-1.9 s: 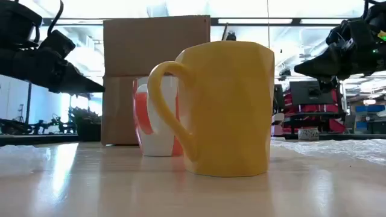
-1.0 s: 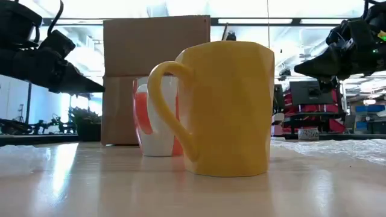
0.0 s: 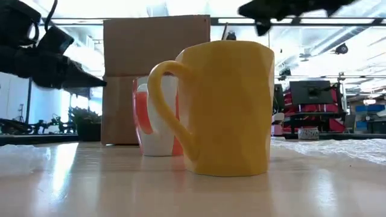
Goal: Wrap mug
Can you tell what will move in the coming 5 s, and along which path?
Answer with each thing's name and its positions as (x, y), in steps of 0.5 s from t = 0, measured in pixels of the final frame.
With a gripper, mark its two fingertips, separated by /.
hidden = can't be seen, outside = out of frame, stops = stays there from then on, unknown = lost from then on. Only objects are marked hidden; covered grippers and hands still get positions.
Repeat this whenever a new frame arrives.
white and orange mug: (164, 116) (164, 116) (164, 116) (164, 116) (164, 116) (173, 105) (185, 92) (224, 85) (305, 87) (385, 88) (348, 111)
cardboard box: (156, 81) (148, 81) (144, 81) (146, 81) stops
left gripper: (107, 84)/(104, 83) (110, 60)/(90, 81) (113, 47)/(82, 80) (114, 51)/(83, 81) (115, 54)/(84, 82) (115, 55)/(84, 83) (115, 55)/(84, 83) (116, 56)/(84, 84) (117, 60)/(85, 87) (119, 64)/(85, 90) (120, 69)/(85, 93)
right gripper: (238, 11)/(261, 35) (199, 29)/(207, 21) (180, 48)/(177, 24) (190, 69)/(184, 53) (200, 89)/(191, 82) (208, 86)/(197, 80) (216, 77)/(204, 71) (248, 72)/(238, 66) (317, 74)/(312, 68) (385, 75)/(385, 69) (368, 109)/(361, 100)

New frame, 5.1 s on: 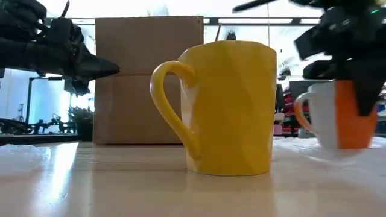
white and orange mug: (340, 115) (320, 118) (324, 117) (323, 117) (321, 117) (321, 117) (321, 117) (320, 117) (320, 117) (320, 117) (328, 115)
bubble wrap sheet: (347, 157) (339, 157) (340, 157) (342, 156) (343, 155) (345, 154) (347, 154) stops
right gripper: (364, 116)/(356, 107) (340, 119)/(336, 109) (350, 84)/(366, 80) (365, 101)/(373, 91) (380, 117)/(381, 102) outside outside outside outside outside (345, 104)/(341, 92)

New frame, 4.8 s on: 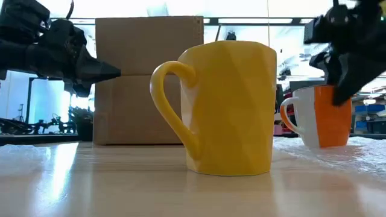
white and orange mug: (320, 117) (341, 113) (361, 108) (365, 109) (366, 111) stops
bubble wrap sheet: (349, 153) (349, 153) (349, 154) (349, 154) (349, 154) (349, 150) (352, 130) (354, 109) (349, 84) (348, 96) (348, 103)
cardboard box: (149, 81) (149, 81) (149, 81) (149, 81) (149, 81) (149, 81) (149, 81) (149, 81) (149, 81) (160, 80) (166, 80)
left gripper: (121, 73)/(86, 96) (121, 72)/(86, 96) (121, 72)/(86, 96) (121, 71)/(86, 96) (121, 69)/(86, 95) (121, 68)/(87, 95) (121, 66)/(87, 95) (121, 64)/(87, 95) (122, 63)/(87, 95) (126, 68)/(94, 93) (126, 58)/(98, 81)
right gripper: (335, 105)/(331, 92) (358, 102)/(356, 92) (381, 100)/(380, 92) outside outside outside outside outside outside outside (382, 73)/(382, 69)

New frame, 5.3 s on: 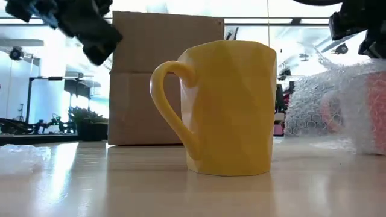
white and orange mug: (368, 113) (368, 113) (368, 113) (368, 113) (367, 113) (357, 113) (354, 113) (353, 112) (352, 112) (343, 111) (316, 110)
bubble wrap sheet: (349, 104) (349, 104) (349, 105) (349, 106) (349, 107) (342, 106) (341, 105) (342, 104) (343, 103) (339, 102) (326, 100)
left gripper: (122, 38)/(98, 64) (185, 24)/(147, 53) (267, 45)/(228, 64) (348, 66)/(309, 75) (335, 71)/(302, 73) (299, 66)/(269, 73) (297, 90)/(273, 101) (310, 88)/(290, 107) (326, 85)/(308, 105) (310, 97)/(299, 106) (265, 82)/(253, 90)
right gripper: (385, 78)/(379, 72) (385, 80)/(375, 74) (384, 82)/(374, 76) (383, 84)/(373, 78) (378, 87)/(368, 81) (362, 90)/(353, 84) (358, 91)/(349, 84) (357, 91)/(348, 84) (354, 91)/(346, 84) (346, 88)/(338, 82) (325, 84)/(320, 78)

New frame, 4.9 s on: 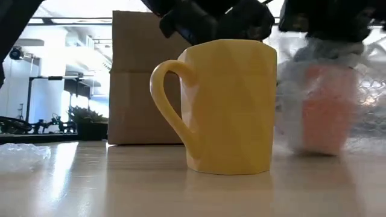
bubble wrap sheet: (326, 100) (326, 101) (327, 100) (328, 94) (330, 92) (329, 102) (329, 104) stops
left gripper: (269, 84)/(256, 92) (261, 72)/(247, 81) (290, 60)/(270, 71) (295, 68)/(278, 76) (301, 59)/(284, 68) (310, 53)/(292, 62) (314, 65)/(293, 72) (314, 66)/(294, 72) (314, 66)/(294, 73) (314, 66)/(294, 73) (314, 48)/(295, 56)
right gripper: (325, 83)/(320, 77) (326, 86)/(320, 80) (321, 81)/(312, 75) (312, 62)/(289, 54) (309, 58)/(296, 45) (317, 68)/(311, 61) (321, 76)/(313, 67) (325, 81)/(317, 73) (329, 86)/(321, 79) (314, 68)/(297, 53) (322, 82)/(309, 72)

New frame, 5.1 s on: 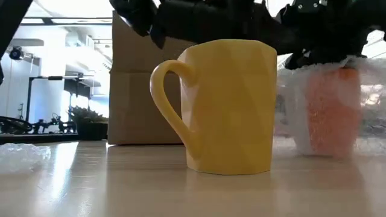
white and orange mug: (320, 112) (317, 112) (320, 110) (332, 110) (344, 112) stops
bubble wrap sheet: (330, 106) (329, 105) (332, 100) (336, 101) (340, 105) stops
left gripper: (314, 43)/(296, 52) (302, 66)/(288, 74) (301, 70)/(287, 81) (305, 68)/(292, 78) (323, 47)/(309, 51) (341, 49)/(325, 56) (353, 54)/(335, 61) (360, 58)/(340, 65) (362, 61)/(342, 67) (361, 61)/(341, 68) (350, 62)/(333, 70)
right gripper: (325, 87)/(314, 78) (323, 81)/(312, 74) (309, 68)/(302, 52) (319, 70)/(312, 54) (343, 72)/(331, 60) (354, 75)/(341, 67) (350, 71)/(339, 63) (342, 62)/(333, 55) (352, 62)/(341, 55) (372, 70)/(358, 61) (367, 75)/(355, 68)

